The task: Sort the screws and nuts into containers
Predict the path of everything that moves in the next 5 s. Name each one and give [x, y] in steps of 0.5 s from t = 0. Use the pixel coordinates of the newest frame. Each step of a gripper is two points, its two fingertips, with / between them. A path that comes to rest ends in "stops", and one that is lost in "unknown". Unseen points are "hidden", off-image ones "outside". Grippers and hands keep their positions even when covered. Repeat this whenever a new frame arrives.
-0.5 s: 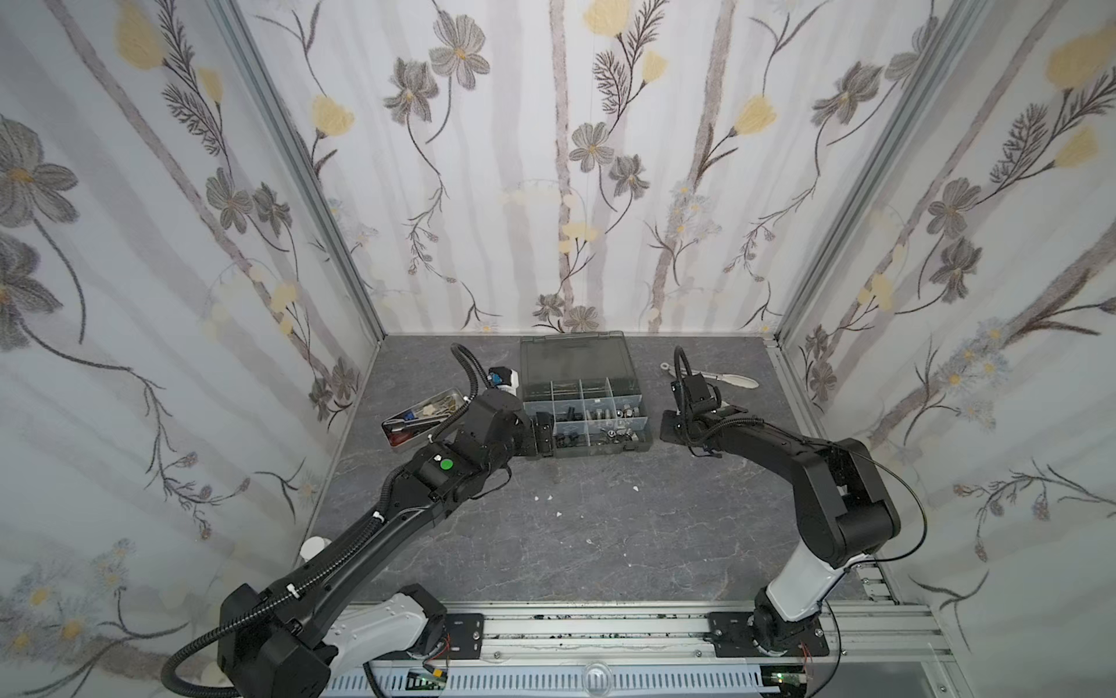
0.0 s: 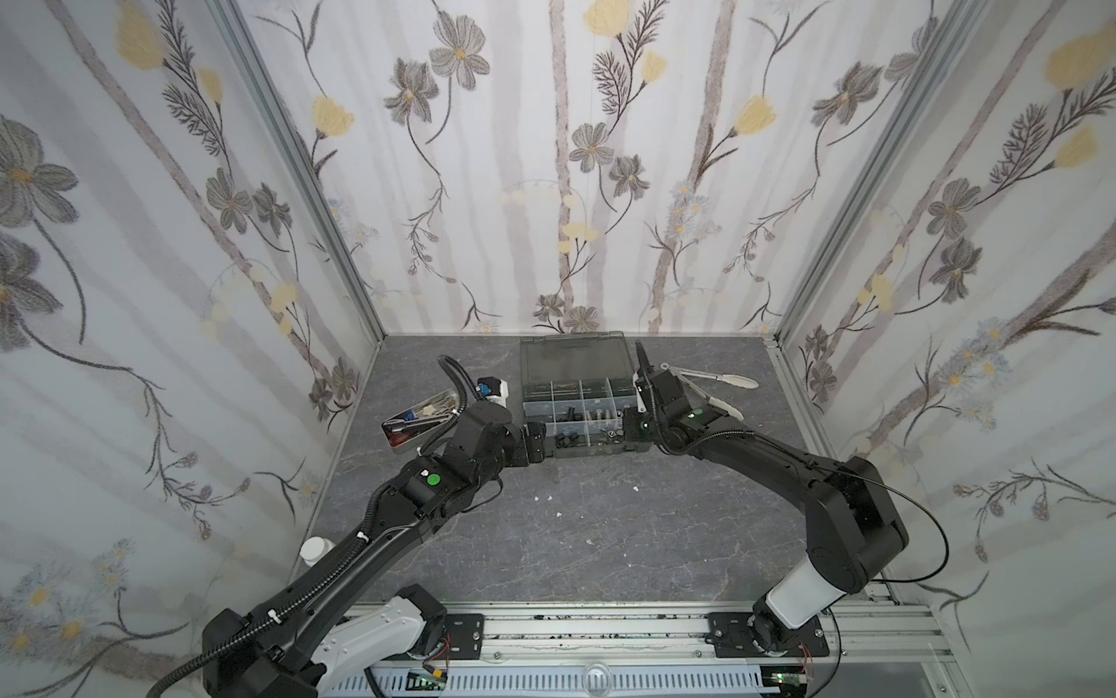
left gripper: [542, 455]/[541, 426] [536, 460]/[533, 431] [530, 464]/[525, 436] [513, 450]/[491, 436] [495, 436]/[458, 435] [481, 428]/[434, 435] [470, 428]/[424, 437] [462, 431]/[415, 441] [459, 418]/[410, 428] stops
right gripper: [626, 438]/[626, 414] [591, 442]/[592, 419] [556, 447]/[558, 424] [611, 442]/[634, 431] [666, 437]/[711, 437] [707, 435]/[763, 442] [725, 435]/[778, 445] [735, 435]/[787, 447] [734, 416]/[786, 427] stops

